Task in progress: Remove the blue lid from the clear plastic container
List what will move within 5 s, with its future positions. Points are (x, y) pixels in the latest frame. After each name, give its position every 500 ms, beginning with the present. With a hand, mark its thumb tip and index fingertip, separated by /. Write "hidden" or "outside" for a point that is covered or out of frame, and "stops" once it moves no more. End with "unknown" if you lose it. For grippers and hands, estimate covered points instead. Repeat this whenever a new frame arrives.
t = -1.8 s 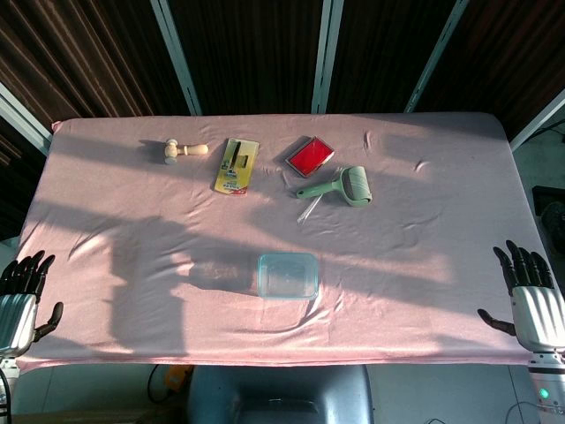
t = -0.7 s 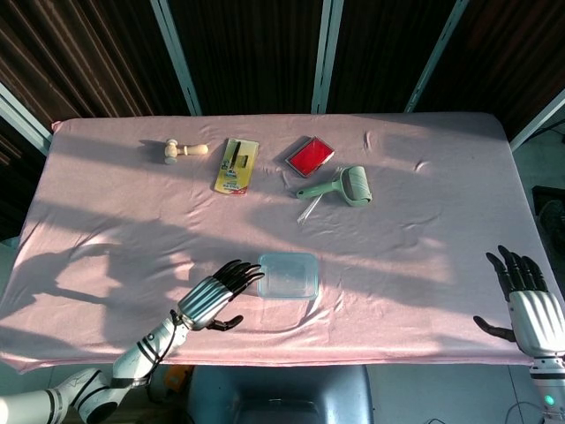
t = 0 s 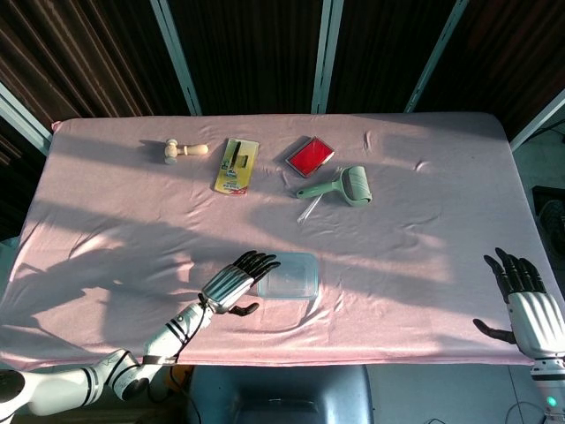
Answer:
blue plastic lid: (288, 276) (288, 276) (289, 273) (291, 274) (298, 287) (305, 293) stops
clear plastic container: (288, 277) (288, 277) (289, 276) (291, 276) (298, 289) (305, 295) stops
left robot hand: (258, 305)/(280, 263) (269, 303)/(291, 262) (278, 300)/(298, 258) (283, 300)/(301, 258) (290, 314)/(310, 272) (296, 320)/(316, 278) (298, 322)/(318, 280) (296, 321)/(316, 279) stops
right robot hand: (474, 320)/(485, 256) (476, 320)/(487, 256) (477, 320)/(488, 256) (467, 319)/(473, 257) (416, 306)/(402, 254) (360, 313)/(349, 291) (340, 322)/(333, 307) (334, 320)/(331, 311) stops

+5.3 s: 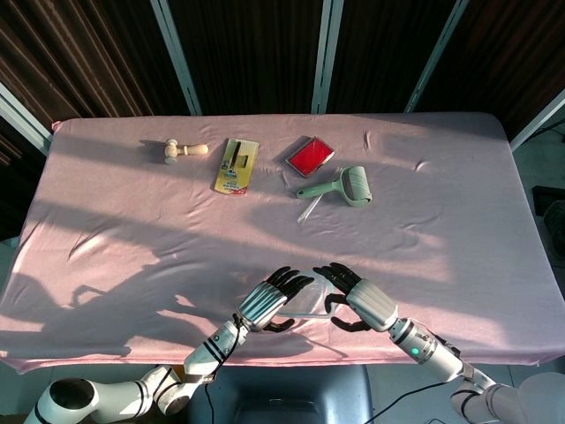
blue plastic lid: (304, 294) (303, 293) (303, 293) (302, 292) (301, 291) (300, 290) (299, 290) (298, 291) (298, 292) (301, 286) (321, 264)
left robot hand: (294, 320)/(313, 279) (292, 321)/(313, 279) (293, 320)/(313, 280) (293, 320)/(313, 280) (292, 320)/(312, 282) (291, 319)/(311, 283) (290, 322)/(311, 286) (291, 324)/(312, 288) (292, 323)/(313, 287) (289, 313)/(307, 274) (249, 294)/(263, 253)
right robot hand: (332, 319)/(328, 312) (331, 319)/(328, 311) (333, 316)/(331, 310) (333, 313)/(332, 306) (332, 308)/(331, 302) (331, 305)/(330, 298) (331, 301)/(330, 295) (327, 299)/(326, 293) (320, 302)/(319, 297) (321, 297)/(322, 294) (339, 276)/(341, 273)
human hand: outside outside outside outside outside outside (2, 188)/(11, 189) (13, 189)/(22, 191) stops

